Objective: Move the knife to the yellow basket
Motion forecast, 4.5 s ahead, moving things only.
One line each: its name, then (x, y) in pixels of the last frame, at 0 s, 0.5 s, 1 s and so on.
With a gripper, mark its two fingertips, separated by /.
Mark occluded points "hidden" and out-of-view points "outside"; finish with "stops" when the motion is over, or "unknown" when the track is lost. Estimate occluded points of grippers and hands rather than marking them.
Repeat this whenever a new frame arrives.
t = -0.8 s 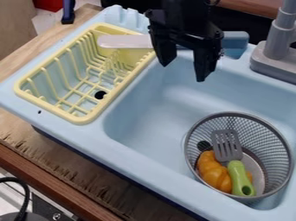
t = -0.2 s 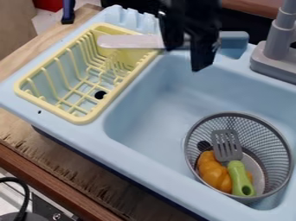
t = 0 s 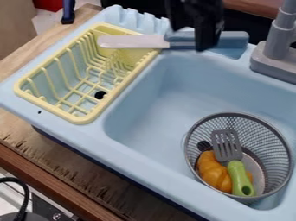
toy knife with blue handle: (176, 41) (176, 41) (175, 41) (171, 43) (152, 51) (121, 53) (108, 57) (96, 62) (89, 63) (85, 63)
black robot gripper: (178, 30)/(203, 50) (184, 22)/(207, 39) (186, 32)/(204, 49) (186, 36)/(199, 52) (168, 34)/(183, 44) (136, 27)/(151, 35) (117, 33)/(133, 40) (97, 39)/(116, 45) (83, 41)/(106, 47) (72, 42)/(101, 48)

